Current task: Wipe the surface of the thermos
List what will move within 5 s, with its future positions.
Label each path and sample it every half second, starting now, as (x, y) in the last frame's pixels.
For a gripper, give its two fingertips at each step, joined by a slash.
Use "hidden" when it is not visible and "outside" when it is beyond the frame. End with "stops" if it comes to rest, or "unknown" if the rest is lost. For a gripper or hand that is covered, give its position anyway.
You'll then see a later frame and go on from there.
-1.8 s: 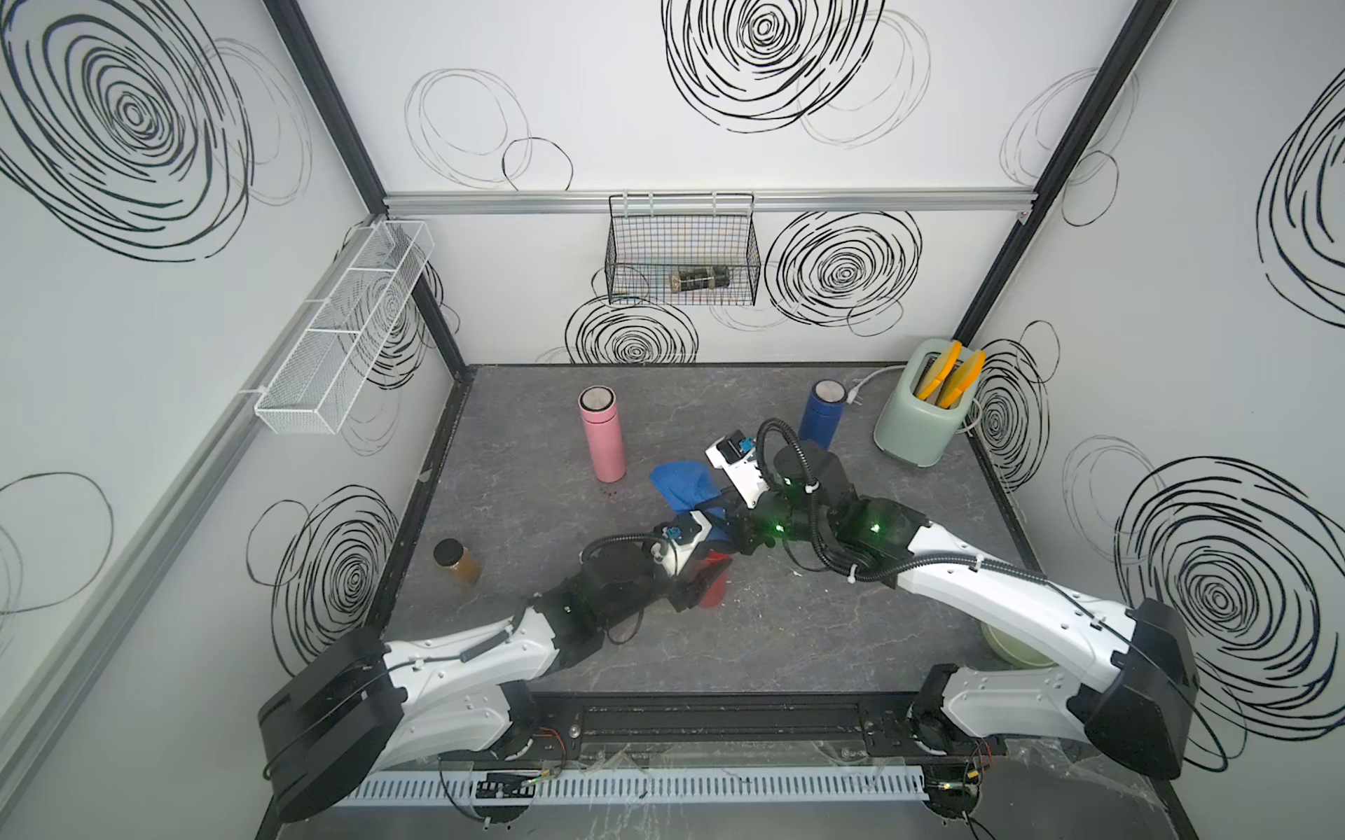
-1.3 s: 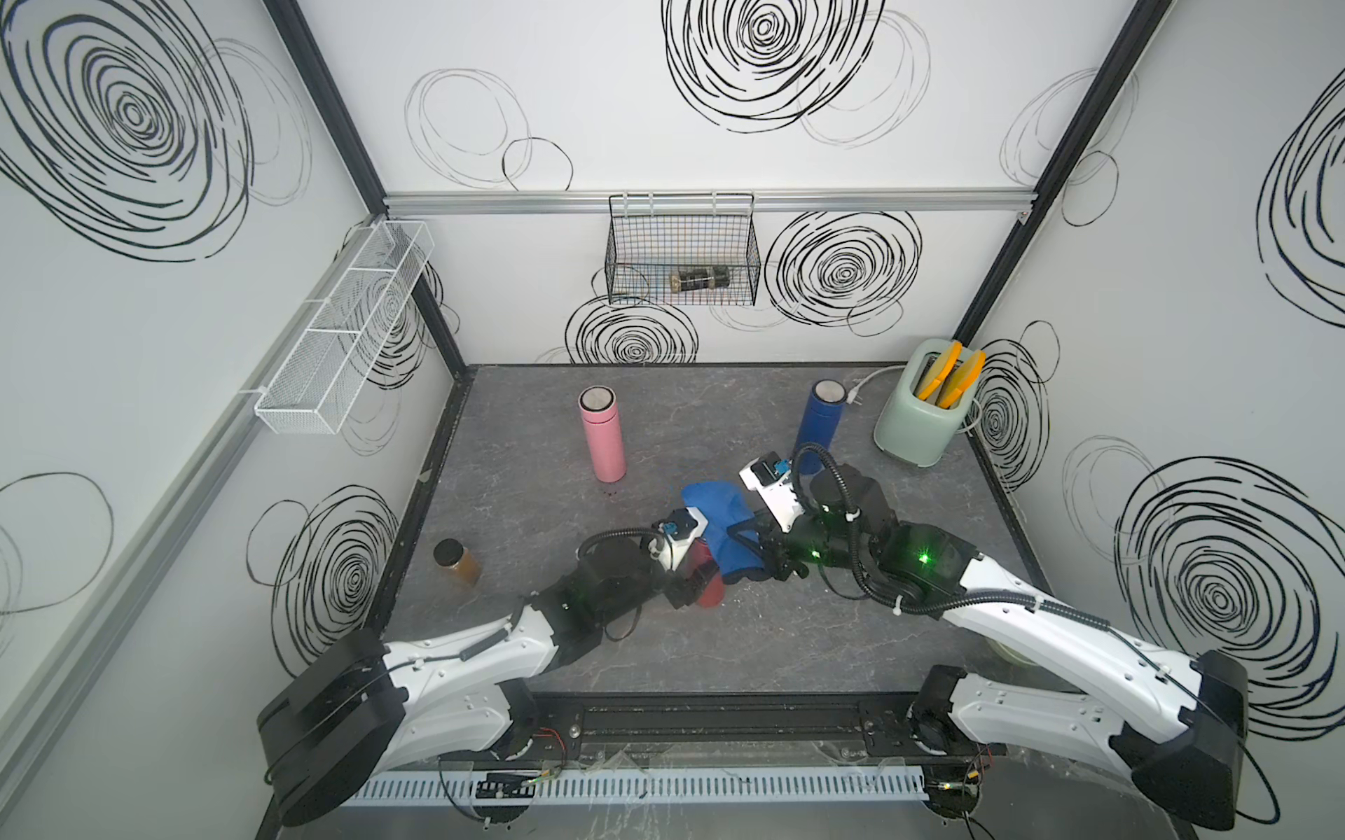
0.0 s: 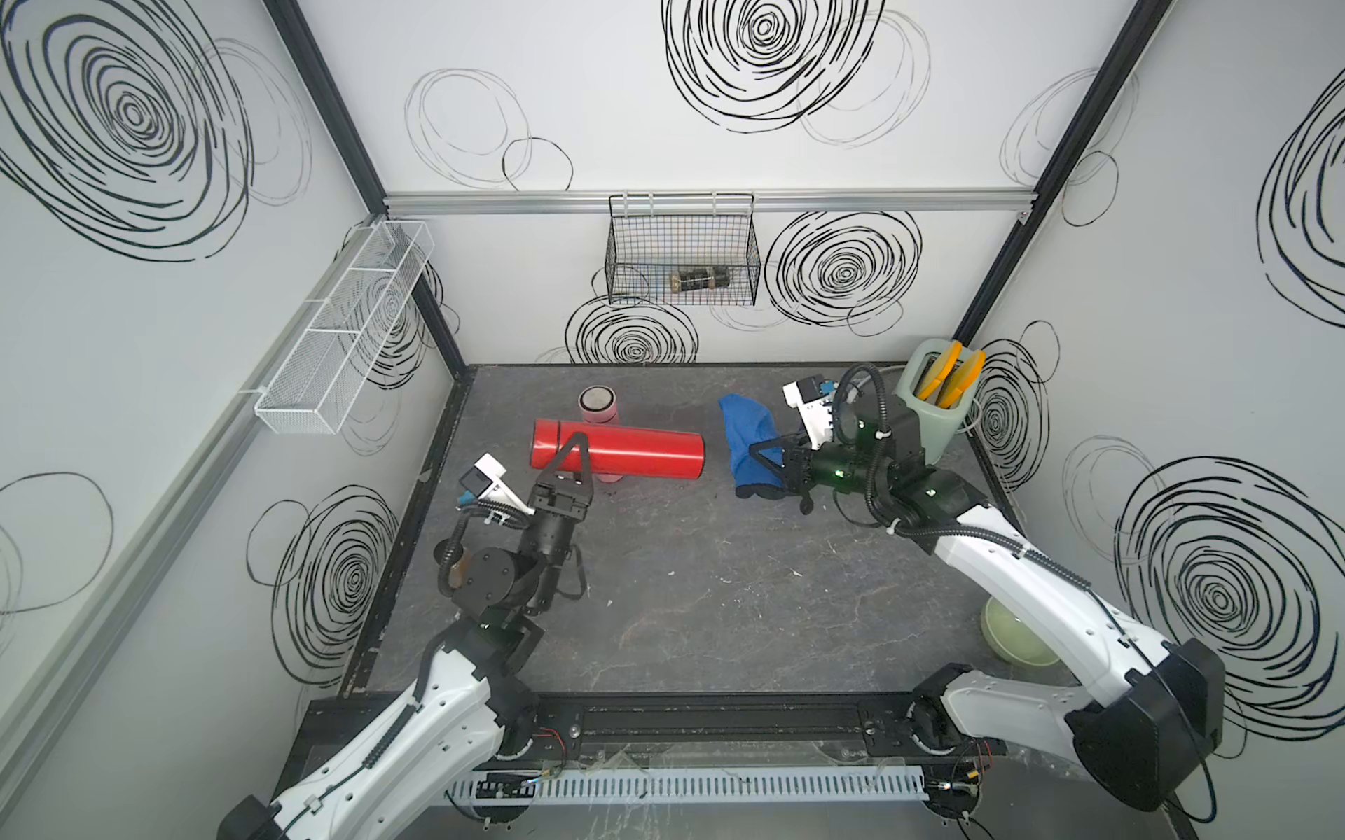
red thermos: (618, 449) (605, 449) (605, 449) (605, 449) (608, 451) (609, 451) (615, 451) (635, 421) (678, 394) (701, 404) (701, 415)
blue cloth: (754, 445) (717, 460) (708, 468) (715, 460) (717, 468) (717, 471) (717, 465) (733, 494) (749, 539) (744, 560) (737, 570)
left gripper: (567, 466)/(580, 433) (551, 466)/(563, 435) (551, 468)/(563, 437) (551, 468)/(563, 437) (552, 470)/(565, 437) (553, 470)/(565, 437) (560, 468)/(574, 434) (595, 433)/(615, 404) (654, 396)/(683, 382) (684, 398)/(717, 394) (688, 405)/(719, 404)
right gripper: (750, 445)/(750, 456) (708, 460)/(708, 470) (702, 464)/(702, 475) (704, 457)/(704, 468) (705, 464)/(705, 475) (706, 467)/(706, 478) (706, 462)/(706, 473) (730, 491)/(728, 502) (753, 535)/(749, 544) (749, 557)/(745, 565) (743, 568)/(739, 576)

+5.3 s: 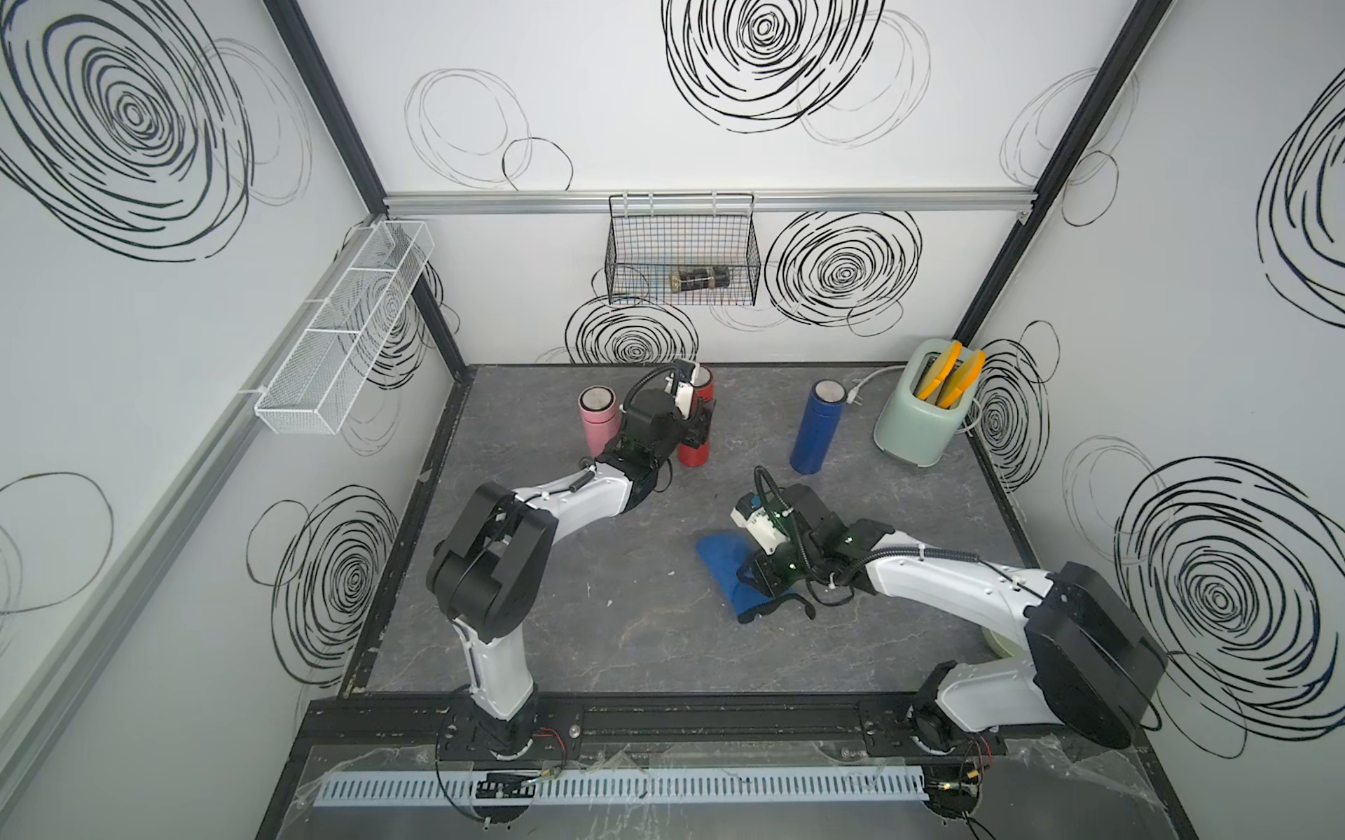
blue cloth: (736, 571) (736, 569) (736, 569) (736, 569) (736, 569) (737, 569) (749, 569) (762, 578) (747, 567) (738, 561) (738, 561)
left gripper: (683, 405)/(712, 405) (685, 409)/(714, 409) (684, 411)/(713, 412) (680, 411)/(717, 414) (678, 408)/(725, 413) (688, 401)/(735, 408) (696, 392)/(744, 400) (689, 380)/(732, 382) (673, 384)/(715, 386) (677, 398)/(718, 405) (692, 425)/(730, 436)
right gripper: (742, 569)/(738, 577) (742, 567)/(738, 575) (742, 567)/(738, 575) (742, 567)/(738, 575) (742, 567)/(738, 575) (744, 567)/(739, 575) (752, 562)/(750, 575) (752, 556)/(761, 584) (775, 472)/(785, 506) (800, 392)/(807, 423) (809, 360)/(819, 388)

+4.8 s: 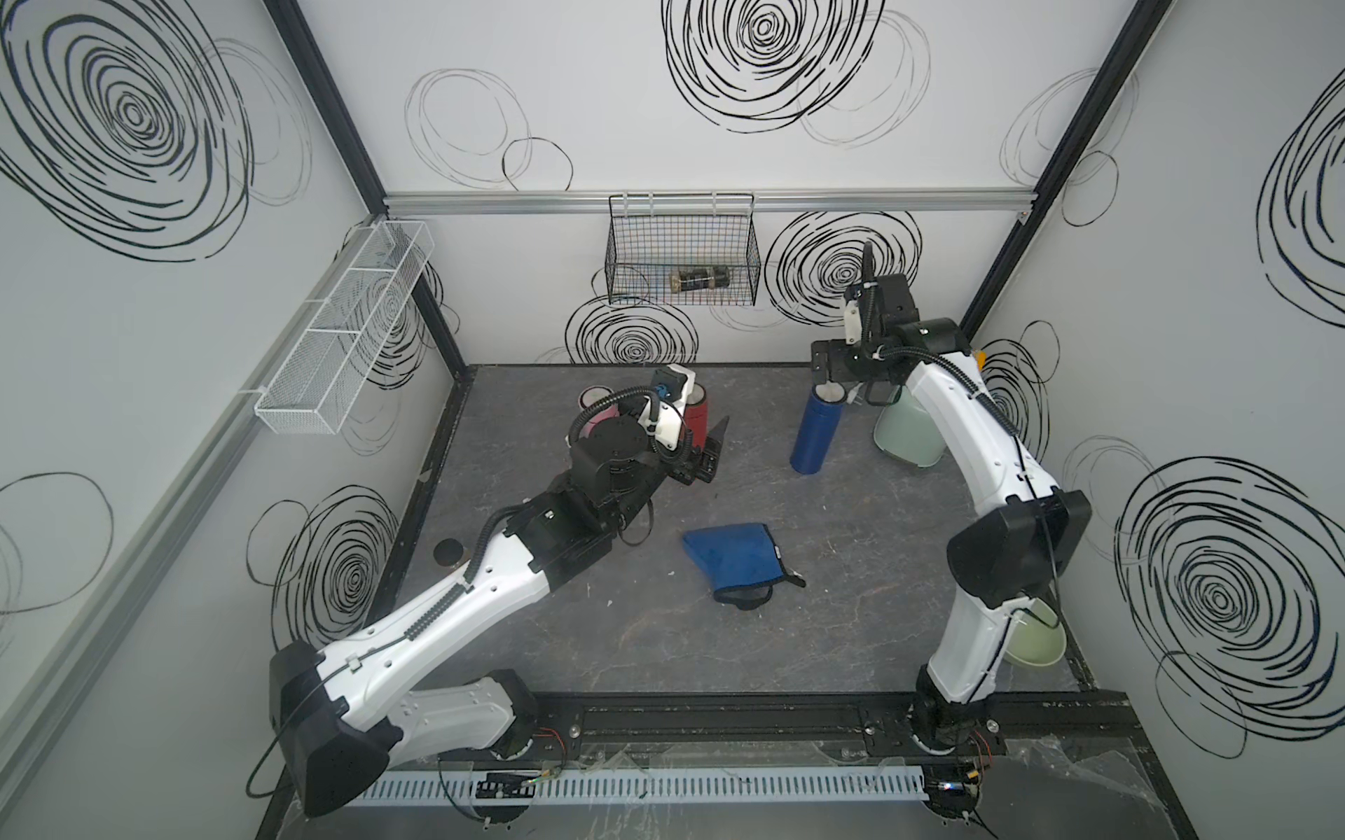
blue cloth: (738, 561) (738, 561) (738, 561) (738, 561) (739, 561) (743, 562) (746, 563) (746, 566) (733, 565) (712, 535) (710, 517)
blue thermos: (817, 426) (817, 426) (817, 426) (817, 426) (821, 431) (830, 443) (838, 456) (838, 459) (830, 469) (797, 493) (761, 525)
left gripper: (687, 409)/(727, 420) (700, 447)/(736, 460) (718, 463)/(745, 480) (727, 467)/(749, 487) (733, 485)/(750, 508) (739, 521)/(745, 549) (744, 556)/(740, 590) (746, 571)/(743, 591) (730, 575)/(731, 591) (691, 550)/(700, 563) (691, 535)/(700, 546)
right gripper: (813, 353)/(817, 380) (803, 372)/(822, 401) (805, 385)/(837, 406) (805, 395)/(838, 410) (809, 402)/(841, 418) (820, 414)/(848, 434) (830, 426)/(855, 449) (828, 430)/(854, 453) (819, 441)/(844, 465) (786, 475)/(811, 500) (754, 508)/(782, 535)

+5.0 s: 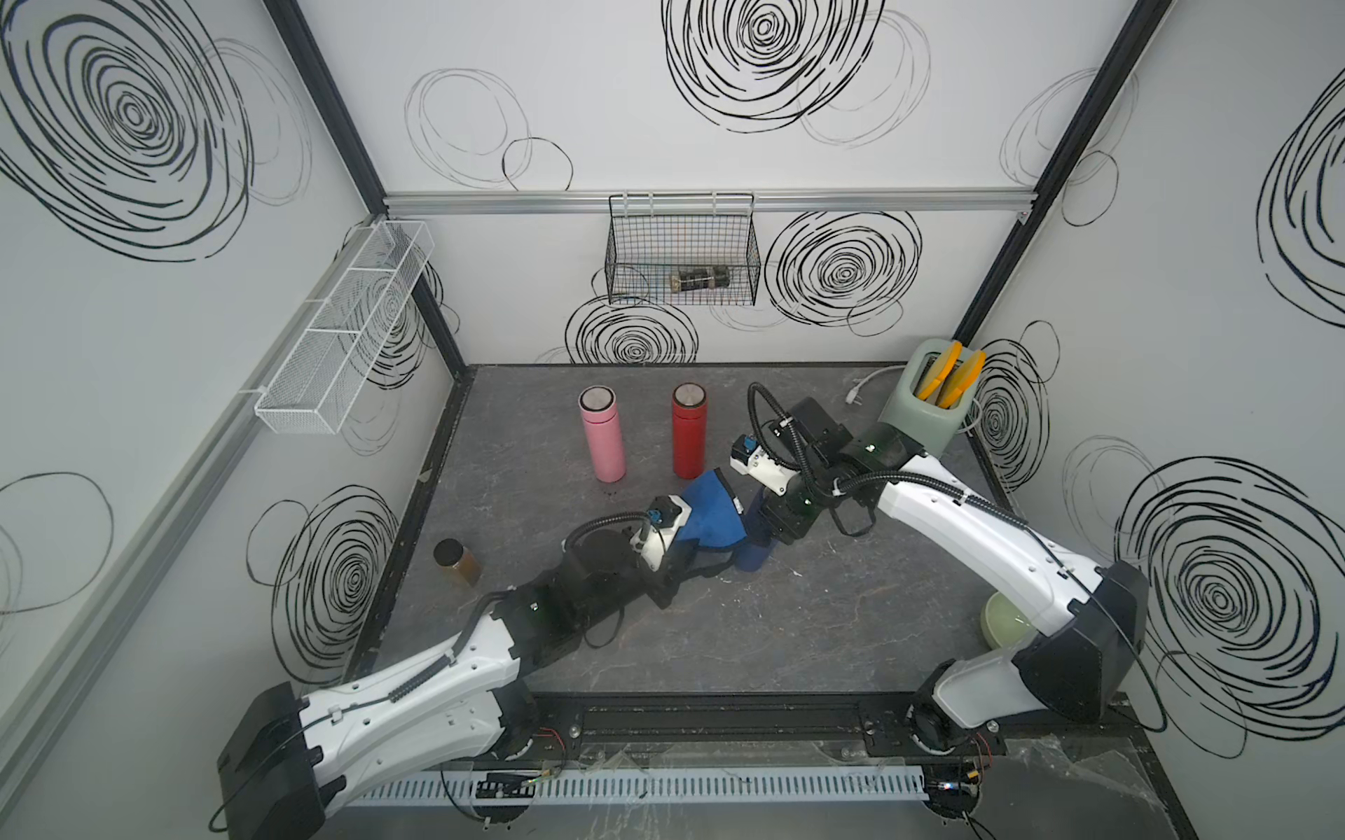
blue thermos: (761, 525) (753, 532) (747, 531) (746, 528) (749, 529) (751, 530) (752, 532) (751, 540) (746, 556) stops
left gripper: (691, 535)/(700, 546) (702, 535)/(709, 546) (710, 534)/(716, 545) (716, 533)/(720, 544) (721, 535)/(724, 545) (723, 537)/(726, 547) (723, 539)/(727, 549) (725, 537)/(728, 548) (729, 531)/(731, 542) (722, 549)/(724, 559) (729, 520)/(731, 533)
right gripper: (754, 508)/(782, 535) (749, 519)/(775, 546) (744, 523)/(770, 550) (741, 522)/(768, 551) (742, 524)/(770, 554) (745, 526)/(772, 555) (747, 528)/(774, 556) (747, 533)/(773, 561) (744, 544)/(767, 573) stops

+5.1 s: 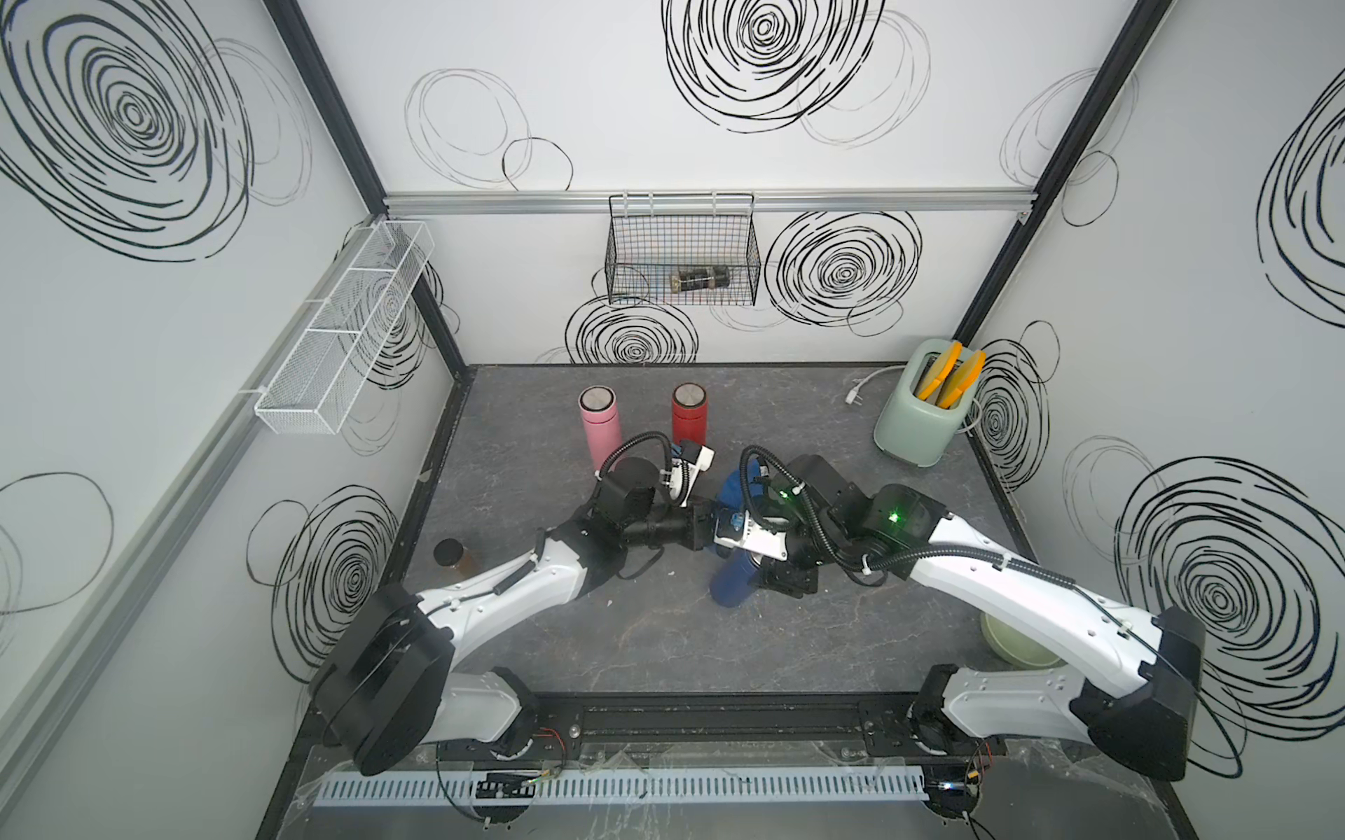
blue cloth: (738, 502) (740, 527) (728, 518) (714, 504) (721, 517) (721, 525) (725, 524) (744, 528) (780, 557) stops
blue thermos: (746, 565) (746, 575) (747, 559) (748, 540) (748, 508) (748, 487) (762, 483) (773, 493) (771, 501) (772, 508) (773, 514)
left gripper: (731, 512)/(733, 525) (736, 531)/(736, 544) (725, 529)/(726, 542) (710, 523)/(714, 535) (714, 527)/(725, 535) (721, 529)/(733, 538) (726, 532)/(739, 538) (741, 547)/(753, 554) (753, 569)/(765, 576) stops
right gripper: (744, 552)/(767, 582) (742, 563)/(765, 592) (743, 546)/(767, 576) (744, 527)/(767, 556) (744, 493)/(763, 525) (752, 468)/(767, 500) (768, 459)/(783, 492) (779, 465)/(796, 494) (775, 472)/(794, 498) (773, 477)/(794, 502) (771, 483)/(794, 506)

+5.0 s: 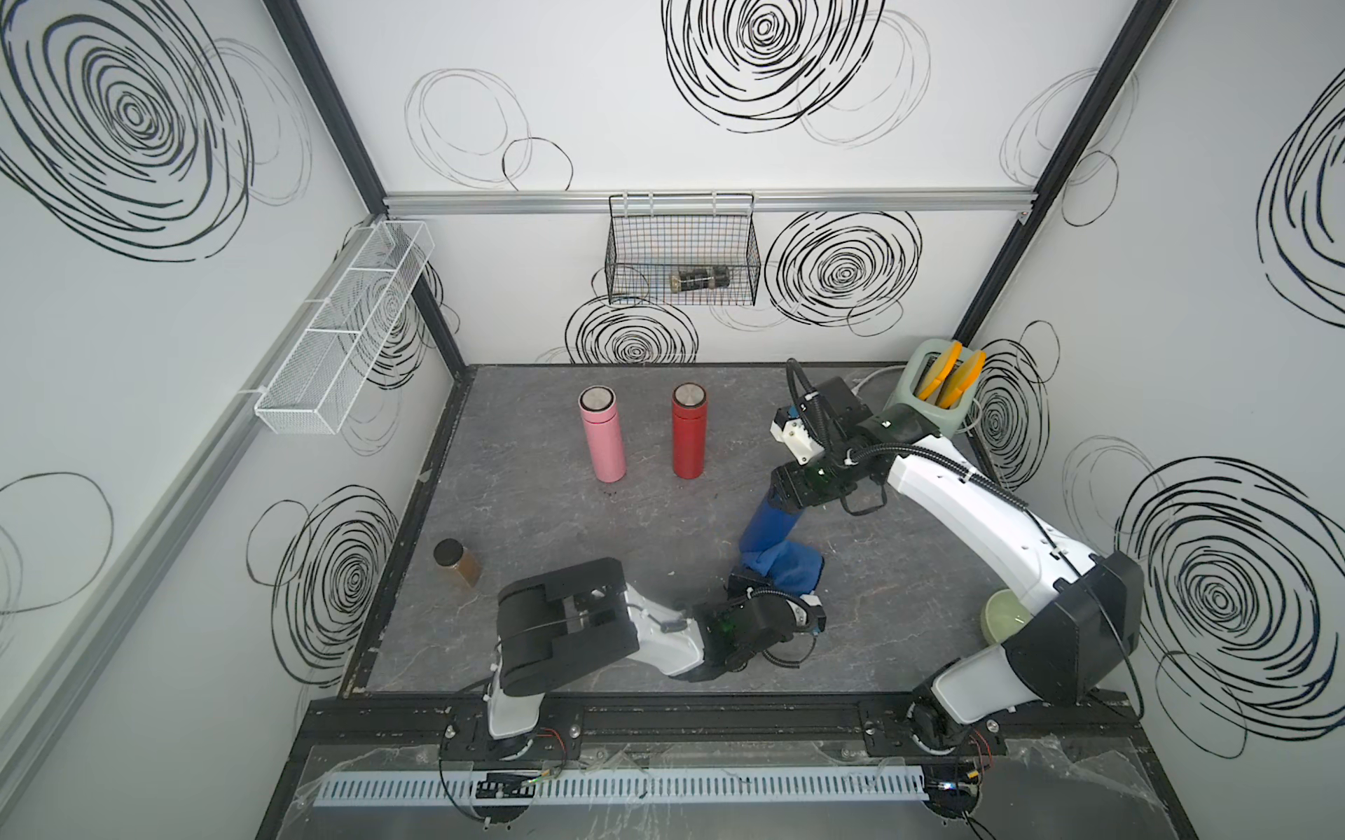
blue cloth: (784, 565) (802, 544) (807, 534) (790, 544) (776, 563) (706, 529) (675, 502) stops
blue thermos: (773, 514) (770, 512) (767, 505) (767, 506) (773, 504) (776, 514) (754, 525) stops
left gripper: (757, 571)/(769, 577) (773, 553)/(787, 559) (778, 543)/(793, 550) (765, 554)/(780, 561) (744, 569)/(759, 575) (670, 548)/(683, 559) (660, 525)/(670, 535) stops
right gripper: (771, 483)/(794, 506) (770, 483)/(793, 508) (768, 482)/(790, 508) (769, 485)/(790, 512) (773, 481)/(794, 508) (776, 491)/(799, 519) (744, 508)/(771, 531) (731, 502)/(761, 523) (736, 504)/(769, 535) (739, 516)/(771, 548) (743, 528)/(772, 561)

